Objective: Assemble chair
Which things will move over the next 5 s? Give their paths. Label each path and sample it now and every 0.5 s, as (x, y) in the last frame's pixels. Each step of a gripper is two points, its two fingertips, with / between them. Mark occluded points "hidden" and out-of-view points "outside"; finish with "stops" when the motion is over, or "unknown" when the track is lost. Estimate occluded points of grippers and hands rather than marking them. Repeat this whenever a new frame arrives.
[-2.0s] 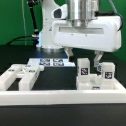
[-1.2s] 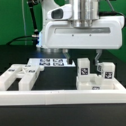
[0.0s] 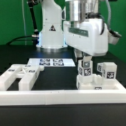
white chair leg: (85, 72) (86, 72) (86, 72) (86, 72) (86, 72) (85, 72) (84, 72) (83, 73) (84, 73) stops
gripper: (80, 64)/(85, 67) (83, 64)/(84, 67) (81, 63)/(89, 69) (77, 64)/(96, 68) (75, 65)/(98, 66) (77, 66)/(92, 66) (78, 66)/(88, 67) (80, 66)/(86, 68) (81, 66)/(84, 68) (80, 64)/(87, 70) (75, 64)/(95, 67)

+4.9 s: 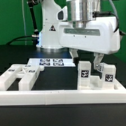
gripper: (76, 64)/(94, 68) (73, 66)/(96, 67) (71, 66)/(95, 67) (78, 67)/(88, 67) (79, 67)/(88, 69) (83, 67)/(87, 70) (82, 66)/(89, 71) (77, 65)/(97, 68) (75, 67)/(98, 68) (73, 67)/(97, 67) (79, 67)/(90, 67)

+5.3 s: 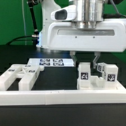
white chair leg: (85, 75) (87, 76) (88, 76) (88, 76) (88, 76) (88, 76) stops
gripper: (79, 67)/(90, 68) (83, 67)/(91, 69) (88, 67)/(91, 70) (87, 67)/(93, 71) (82, 67)/(100, 70) (77, 68)/(100, 70) (74, 69)/(98, 70) (80, 69)/(91, 69) (81, 69)/(91, 70) (83, 68)/(90, 70) (85, 68)/(88, 71)

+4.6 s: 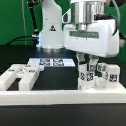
white chair leg: (87, 76) (87, 77) (88, 77) (88, 77) (88, 77) (87, 77) (85, 77) (84, 77) (86, 77) stops
gripper: (84, 68)/(90, 71) (85, 68)/(88, 71) (79, 67)/(94, 71) (76, 68)/(98, 70) (74, 69)/(99, 69) (75, 69)/(94, 69) (79, 69)/(90, 69) (79, 68)/(89, 70) (83, 68)/(90, 70) (84, 68)/(89, 70) (79, 67)/(96, 71)

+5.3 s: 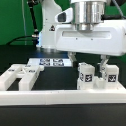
white chair leg: (87, 77) (87, 77) (86, 77) (85, 76) (83, 76) (82, 76) (81, 75) stops
white chair seat: (98, 85) (98, 85) (97, 84) (96, 84) (95, 84) (94, 83) (93, 83) stops
gripper: (77, 68)/(99, 71) (75, 69)/(99, 70) (73, 69)/(97, 70) (80, 69)/(90, 70) (77, 68)/(87, 69) (72, 61)/(92, 62) (70, 57)/(93, 59) (70, 59)/(93, 59) (72, 61)/(94, 61) (69, 73)/(91, 74) (68, 77)/(89, 79)

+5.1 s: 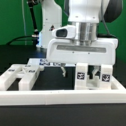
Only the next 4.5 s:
white chair leg: (81, 75) (81, 75) (81, 75) (81, 73) (77, 65) (72, 61) (66, 62) (62, 69) (58, 76) (55, 80)
white chair seat: (93, 83) (93, 83) (93, 83) (91, 81) (88, 74) (83, 69) (77, 65) (74, 67) (70, 67) (69, 68)
gripper: (68, 77)/(89, 79) (68, 80)/(89, 81) (70, 82)/(87, 83) (74, 82)/(84, 82) (70, 73)/(81, 74) (67, 66)/(78, 66) (63, 58)/(73, 59) (60, 59)/(70, 60) (55, 57)/(65, 59) (49, 60)/(67, 63)

